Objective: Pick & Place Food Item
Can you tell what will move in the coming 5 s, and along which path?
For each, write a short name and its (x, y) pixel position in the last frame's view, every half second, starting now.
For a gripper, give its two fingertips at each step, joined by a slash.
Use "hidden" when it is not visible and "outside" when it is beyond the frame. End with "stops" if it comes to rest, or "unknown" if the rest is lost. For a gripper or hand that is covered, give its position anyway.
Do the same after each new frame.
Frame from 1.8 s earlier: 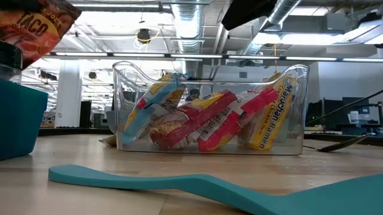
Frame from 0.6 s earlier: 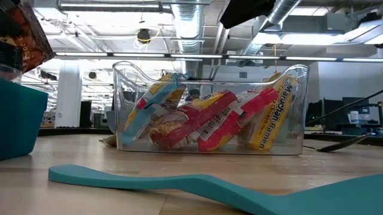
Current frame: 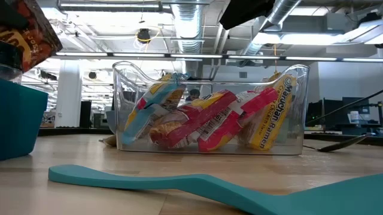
taco seasoning packet: (23, 36) (26, 47) (26, 48) (27, 52) (27, 64) (26, 69) (15, 70) hidden hidden hidden hidden
robot's left gripper: (24, 23)/(24, 23) (25, 34)/(25, 34) (26, 33)/(26, 33) (27, 34)/(27, 34) (27, 56)/(27, 56) (26, 57)/(23, 54) (30, 51)/(18, 37) (39, 12)/outside outside (107, 22)/(109, 17) (110, 23)/(112, 17)
robot's right gripper: (222, 25)/(225, 28) (222, 27)/(224, 30) (222, 27)/(224, 30) (222, 27)/(224, 30) (222, 27)/(224, 30) (222, 27)/(224, 30) (222, 27)/(224, 30) (222, 27)/(224, 30) (222, 27)/(224, 30) (233, 39)/(236, 41) (262, 54)/(263, 55)

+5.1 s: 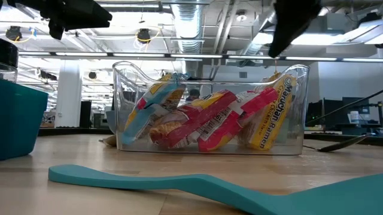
robot's right gripper: (270, 56)/(272, 57) (314, 62)/(313, 63) (333, 61)/(332, 61) (344, 47)/(345, 50) (343, 34)/(346, 38) (322, 24)/(326, 31) (313, 26)/(319, 32) (315, 33)/(322, 39) (332, 54)/(334, 55) (355, 90)/(357, 92) (369, 107)/(378, 111)

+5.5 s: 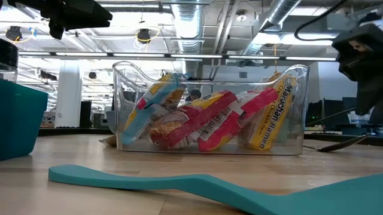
metal spoon: (335, 145) (334, 145) (334, 145) (333, 145) (328, 145) (321, 145) (316, 144) (314, 140) (311, 126) (306, 110) hidden
robot's right gripper: (359, 116)/(372, 125) (361, 129)/(374, 137) (353, 139)/(367, 147) (339, 137)/(352, 144) (340, 139)/(344, 141) (342, 146)/(343, 146) (334, 141)/(334, 141) (328, 134)/(328, 134) (328, 120)/(328, 120) (315, 103)/(315, 103) (302, 96)/(302, 96)

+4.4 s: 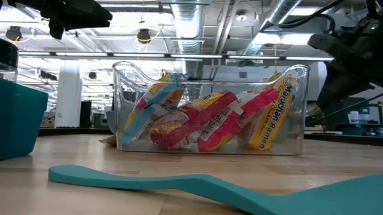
robot's right gripper: (318, 105)/(318, 105) (303, 96)/(303, 96) (299, 91)/(299, 91) (290, 90)/(290, 90) (284, 110)/(284, 110) (286, 120)/(286, 120) (286, 122)/(286, 122) (286, 124)/(286, 124) (285, 123)/(288, 125) stops

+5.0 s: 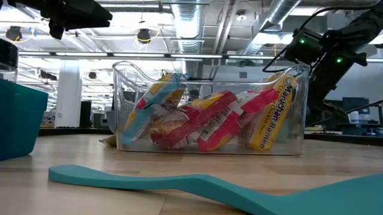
robot's left gripper: (110, 23)/(112, 17) (110, 23)/(112, 17) (110, 23)/(112, 17) (110, 23)/(112, 17) (112, 15)/(114, 7) (121, 21)/(124, 16) (125, 30)/(129, 28) (135, 26)/(134, 23) (121, 61)/(117, 60) (117, 94)/(109, 97) (114, 114)/(105, 117)
robot's right gripper: (283, 122)/(288, 125) (281, 112)/(287, 115) (279, 93)/(283, 97) (279, 78)/(283, 82) (285, 69)/(287, 74) (286, 66)/(288, 69) (286, 66)/(288, 69) (286, 66)/(288, 70) (288, 70)/(289, 73) stops

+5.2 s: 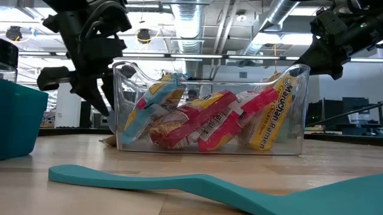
wooden spoon: (117, 141) (117, 141) (117, 141) (117, 141) (116, 141) (115, 141) (115, 141) (114, 141) (114, 141) (115, 112) (116, 89)
clear bin of ramen packets: (211, 112) (211, 112) (211, 112) (211, 112) (211, 112) (211, 112) (212, 112) (214, 112) (216, 112) (223, 113) (229, 113)
robot's left gripper: (116, 113)/(107, 116) (110, 128)/(99, 130) (113, 135)/(102, 137) (111, 139)/(100, 141) (112, 140)/(102, 142) (110, 141)/(102, 142) (107, 141)/(105, 141) (106, 141)/(105, 141) (104, 142)/(102, 142) (105, 128)/(104, 128) (112, 92)/(112, 92)

